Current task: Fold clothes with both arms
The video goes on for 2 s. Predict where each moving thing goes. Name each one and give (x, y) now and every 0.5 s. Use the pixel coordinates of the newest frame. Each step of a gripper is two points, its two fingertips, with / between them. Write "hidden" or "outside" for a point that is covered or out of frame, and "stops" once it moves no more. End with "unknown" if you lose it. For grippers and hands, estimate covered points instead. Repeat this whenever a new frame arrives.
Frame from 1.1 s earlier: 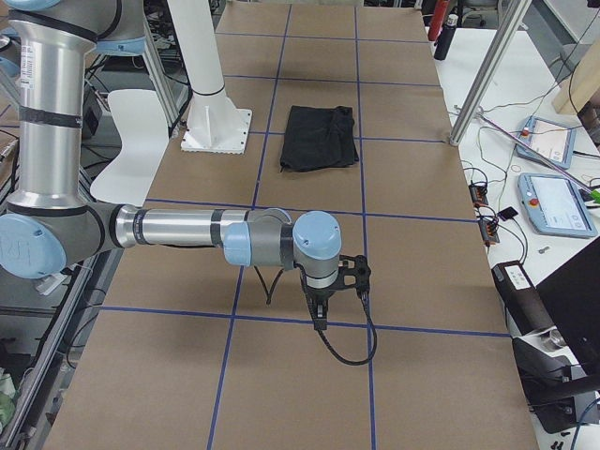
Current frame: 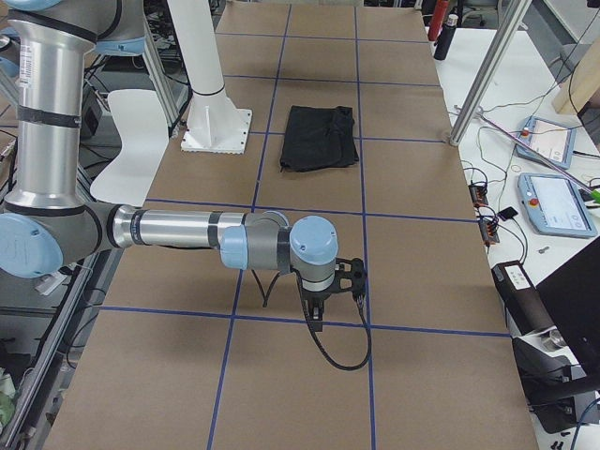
robot's right gripper: (316, 289)/(316, 323) (315, 286)/(315, 321) (313, 275)/(314, 307) (312, 271)/(312, 304) (312, 270)/(312, 303)

